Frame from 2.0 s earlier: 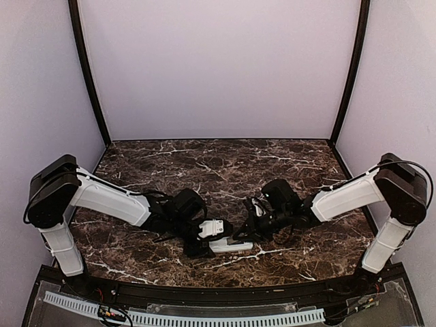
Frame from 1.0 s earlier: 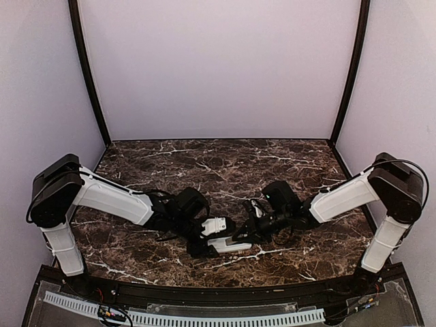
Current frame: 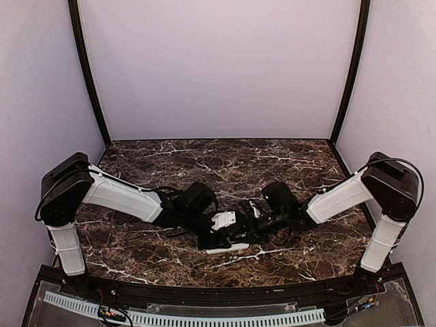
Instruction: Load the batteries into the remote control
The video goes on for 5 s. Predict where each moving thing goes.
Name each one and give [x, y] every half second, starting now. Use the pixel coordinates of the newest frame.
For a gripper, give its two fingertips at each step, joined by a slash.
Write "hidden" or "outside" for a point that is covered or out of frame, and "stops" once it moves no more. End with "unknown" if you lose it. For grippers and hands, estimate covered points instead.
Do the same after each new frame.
robot's left gripper: [229, 237]/[230, 247] [230, 238]/[231, 244] [230, 238]/[230, 244] [229, 238]/[230, 244] [229, 238]/[230, 244] [229, 238]/[229, 244] [229, 238]/[229, 244] [229, 238]/[229, 244] [230, 238]/[230, 243] [231, 235]/[231, 236] [218, 220]/[218, 220]
robot's right gripper: [232, 240]/[232, 240] [232, 240]/[232, 240] [231, 239]/[234, 240] [238, 235]/[244, 237] [244, 234]/[246, 235] [243, 235]/[243, 235] [242, 238]/[242, 238] [241, 238]/[241, 238] [239, 234]/[241, 235] [244, 235]/[249, 236] [248, 210]/[258, 215]

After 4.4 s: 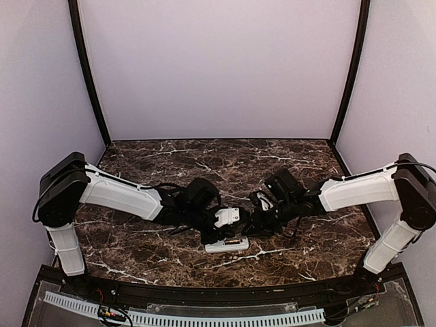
grey battery cover: [230, 234] hidden hidden [228, 192] [227, 192] [225, 188] [227, 186] [230, 184] [243, 189] [256, 205] [261, 216]
robot's left gripper: [231, 236]/[231, 236] [221, 230]/[221, 230] [221, 191]/[221, 191] [225, 193]/[225, 193] [226, 193]/[226, 193] [226, 191]/[226, 191] [226, 190]/[226, 191] [225, 185]/[226, 198] [209, 172]/[221, 198] [193, 228]/[197, 256] [194, 235]/[198, 260]
robot's right gripper: [243, 234]/[247, 235] [246, 216]/[256, 221] [238, 189]/[250, 200] [233, 188]/[242, 197] [230, 191]/[237, 199] [227, 187]/[230, 191] [228, 186]/[229, 186] [231, 182]/[231, 182] [248, 183]/[248, 183] [261, 206]/[261, 206] [265, 214]/[265, 214]

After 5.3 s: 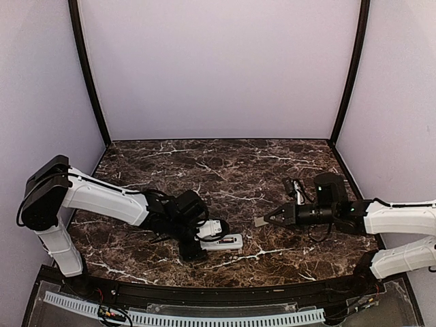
white remote control: [221, 243] [225, 246] [230, 254] [233, 258] stops
grey battery cover: [262, 221] [258, 224] [252, 238] [248, 248] [243, 250] stops
robot's left gripper: [203, 237]/[207, 258] [208, 245]/[211, 258] [214, 258]/[219, 271] [215, 258]/[220, 271] [215, 258]/[219, 271] [214, 258]/[219, 271] [216, 257]/[222, 274] [229, 250]/[234, 264] [233, 250]/[237, 262] [233, 251]/[236, 261] [234, 252]/[237, 258]
robot's right gripper: [265, 219]/[265, 219] [261, 223]/[261, 223] [256, 233]/[256, 233] [248, 247]/[248, 247] [238, 252]/[238, 252] stops

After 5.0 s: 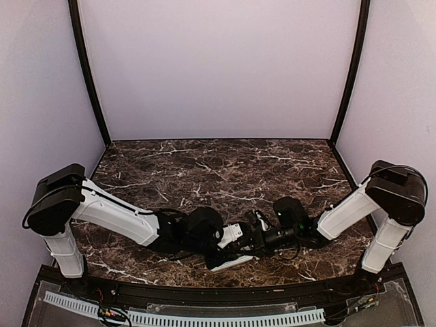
grey battery cover: [240, 249] [240, 250] [240, 250] [239, 250] [239, 251] [239, 250] [239, 250] [239, 252] [237, 253] [234, 253] [227, 229]
robot's left gripper: [234, 252]/[237, 258] [234, 253]/[237, 259] [234, 253]/[237, 259] [234, 253]/[236, 259] [234, 253]/[237, 259] [235, 253]/[237, 260] [234, 254]/[236, 260] [234, 254]/[236, 261] [235, 258]/[235, 261] [229, 260]/[229, 260] [223, 214]/[223, 214]
robot's right gripper: [236, 252]/[236, 252] [237, 252]/[237, 252] [238, 249]/[243, 250] [246, 243]/[249, 244] [245, 248]/[247, 248] [245, 250]/[246, 250] [244, 250]/[245, 250] [241, 248]/[241, 248] [248, 249]/[250, 249] [250, 244]/[256, 244] [243, 216]/[255, 221]

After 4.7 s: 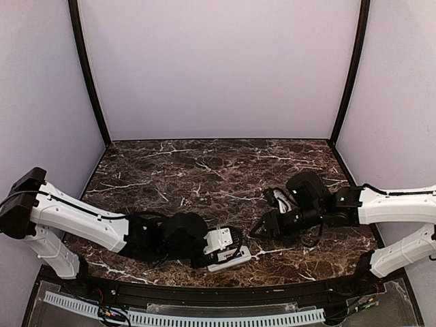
grey battery cover: [225, 253] [229, 206] [236, 216] [235, 217] [233, 217] [239, 218] [257, 217] [248, 241] [236, 249] [233, 254] [234, 253]
robot's left gripper: [224, 244]/[224, 245] [223, 204]/[223, 205] [230, 213]/[230, 214] [228, 212]/[228, 212] [228, 211]/[228, 211] [223, 201]/[229, 221] [219, 202]/[229, 229] [195, 253]/[202, 275] [208, 256]/[215, 276] [208, 256]/[215, 273] [210, 257]/[216, 270]
robot's right gripper: [251, 234]/[261, 236] [237, 209]/[248, 215] [236, 206]/[246, 213] [233, 214]/[237, 217] [232, 213]/[232, 213] [244, 211]/[244, 211] [267, 204]/[267, 204] [250, 238]/[250, 238] [236, 250]/[236, 250] stops

